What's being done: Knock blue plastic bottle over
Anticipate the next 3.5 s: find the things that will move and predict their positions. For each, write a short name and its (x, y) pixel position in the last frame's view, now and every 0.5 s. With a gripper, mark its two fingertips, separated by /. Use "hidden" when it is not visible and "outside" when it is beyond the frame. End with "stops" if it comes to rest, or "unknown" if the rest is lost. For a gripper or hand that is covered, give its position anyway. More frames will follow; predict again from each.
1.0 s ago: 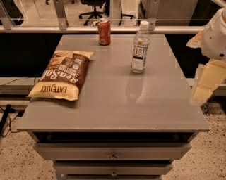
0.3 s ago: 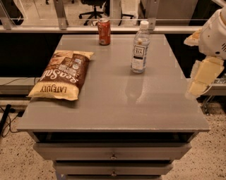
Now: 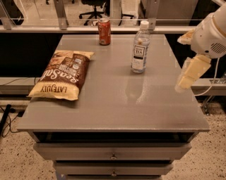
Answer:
clear plastic bottle with white cap: (141, 49) (141, 49) (141, 49) (139, 48) (127, 62) (115, 75) (110, 72) (105, 69)
robot gripper with yellow fingers: (179, 89)/(178, 40) (163, 82)/(168, 38) (147, 75)/(156, 36) (135, 69)/(145, 32) (126, 68)/(136, 31) (123, 70)/(132, 32) (126, 73)/(135, 36) (130, 75)/(139, 40)

